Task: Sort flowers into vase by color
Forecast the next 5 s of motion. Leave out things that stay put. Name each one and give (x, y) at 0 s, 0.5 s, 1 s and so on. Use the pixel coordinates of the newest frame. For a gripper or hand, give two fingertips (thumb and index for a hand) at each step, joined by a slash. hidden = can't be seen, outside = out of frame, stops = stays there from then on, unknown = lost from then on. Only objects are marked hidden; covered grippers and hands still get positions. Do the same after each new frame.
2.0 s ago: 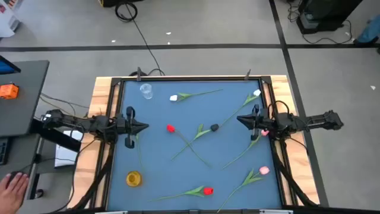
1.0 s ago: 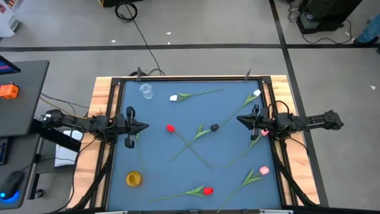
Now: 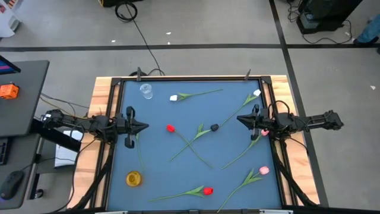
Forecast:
white tulip: (242, 106) (242, 106) (242, 106) (242, 106) (242, 106) (242, 106) (242, 106) (242, 105) (240, 102) (219, 85) (198, 80)
robot's left gripper: (148, 126)/(148, 127) (138, 117)/(138, 117) (140, 105)/(140, 106) (147, 110)/(147, 111) (148, 113)/(148, 113) (148, 114)/(148, 114) (148, 114)/(148, 115) (148, 115)/(148, 115) (147, 110)/(149, 113) (148, 107)/(150, 112) (167, 96)/(169, 102)
robot's right gripper: (237, 118)/(237, 117) (239, 114)/(239, 113) (239, 112)/(239, 112) (231, 109)/(233, 109) (239, 96)/(244, 98) (237, 103)/(242, 106) (243, 103)/(248, 105) (244, 105)/(247, 107) (240, 99)/(241, 99) (213, 80)/(213, 80) (195, 83)/(195, 83)

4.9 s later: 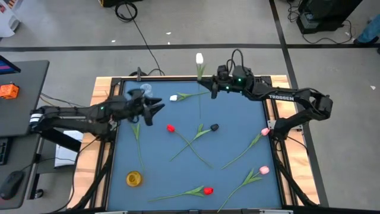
white tulip: (199, 80) (193, 78) (192, 79) (191, 80) (185, 78) (182, 75) (182, 75) (181, 73) (164, 69) (147, 65) (140, 65)
robot's left gripper: (162, 99)/(165, 104) (183, 89)/(184, 95) (192, 88)/(193, 92) (192, 90)/(193, 91) (186, 86)/(186, 86) (182, 82)/(182, 82) (182, 81)/(182, 81) (182, 79)/(182, 79) (170, 78)/(170, 78) (148, 73)/(148, 73) (139, 67)/(139, 67)
robot's right gripper: (197, 82)/(197, 82) (191, 80)/(191, 80) (190, 84)/(190, 84) (190, 85)/(190, 84) (215, 83)/(215, 78) (244, 89)/(244, 85) (250, 91)/(251, 87) stops

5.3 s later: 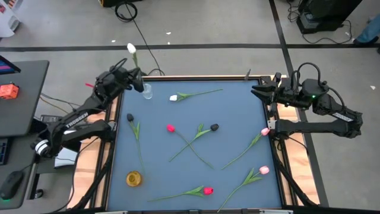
white tulip: (137, 66) (137, 71) (133, 75) stops
robot's left gripper: (139, 69)/(139, 69) (139, 77)/(139, 77) (135, 78)/(140, 78) (131, 80)/(137, 82) (128, 82)/(134, 87) (141, 94)/(144, 100) (154, 93)/(157, 99) (172, 105)/(174, 111) (185, 120)/(187, 127) stops

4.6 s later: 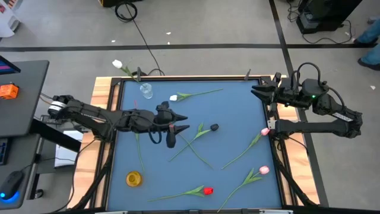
robot's left gripper: (187, 118)/(189, 126) (184, 117)/(185, 125) (182, 118)/(184, 126) (182, 115)/(183, 122) (174, 120)/(176, 126) (167, 121)/(170, 128) (161, 121)/(163, 128) (159, 124)/(161, 130) (159, 124)/(161, 130) (159, 123)/(161, 129) (153, 110)/(157, 115)
robot's right gripper: (250, 91)/(251, 87) (251, 89)/(252, 85) (253, 84)/(253, 81) (227, 106)/(229, 106) (223, 141)/(226, 141) (222, 160)/(225, 161) (204, 158)/(207, 160) (199, 139)/(201, 141) (200, 133)/(203, 136) (191, 135)/(193, 137) (189, 99)/(191, 97)

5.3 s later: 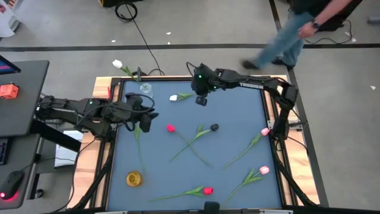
white tulip: (194, 95) (194, 95) (194, 95) (194, 95) (192, 91) (190, 84) (183, 70) (187, 74) (181, 89) (179, 91) (177, 92)
hand on the right: outside (223, 210)/(219, 200) (220, 205)/(216, 193) (221, 205)/(218, 193) outside outside outside outside outside outside outside
robot's left gripper: (154, 110)/(158, 114) (158, 112)/(163, 116) (159, 108)/(163, 111) (158, 105)/(163, 108) (158, 105)/(163, 108) (158, 105)/(163, 108) (158, 105)/(162, 109) (164, 98)/(169, 103) (177, 95)/(179, 102) (182, 97)/(183, 102) (184, 99)/(184, 100)
robot's right gripper: (195, 93)/(196, 90) (198, 94)/(198, 91) (197, 93)/(196, 91) (198, 94)/(197, 92) (200, 96)/(199, 95) (197, 93)/(197, 93) (190, 78)/(190, 78) (189, 87)/(189, 87) (184, 103)/(184, 103) (183, 109)/(183, 109) (183, 109)/(184, 106)

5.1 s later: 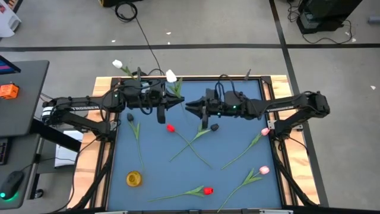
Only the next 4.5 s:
white tulip: (177, 92) (173, 92) (170, 90) (169, 88) (169, 87) (169, 87) (163, 89) (155, 91) (148, 93) (142, 94)
robot's left gripper: (184, 100)/(184, 100) (176, 97)/(176, 97) (175, 94)/(175, 95) (174, 92)/(174, 92) (174, 90)/(174, 90) (174, 91)/(174, 92) (170, 92)/(170, 93) (159, 94)/(159, 95) (150, 98)/(150, 99) (145, 100)/(145, 101)
robot's right gripper: (185, 108)/(186, 104) (216, 98)/(217, 95) (233, 100)/(233, 97) (235, 103)/(235, 100) stops

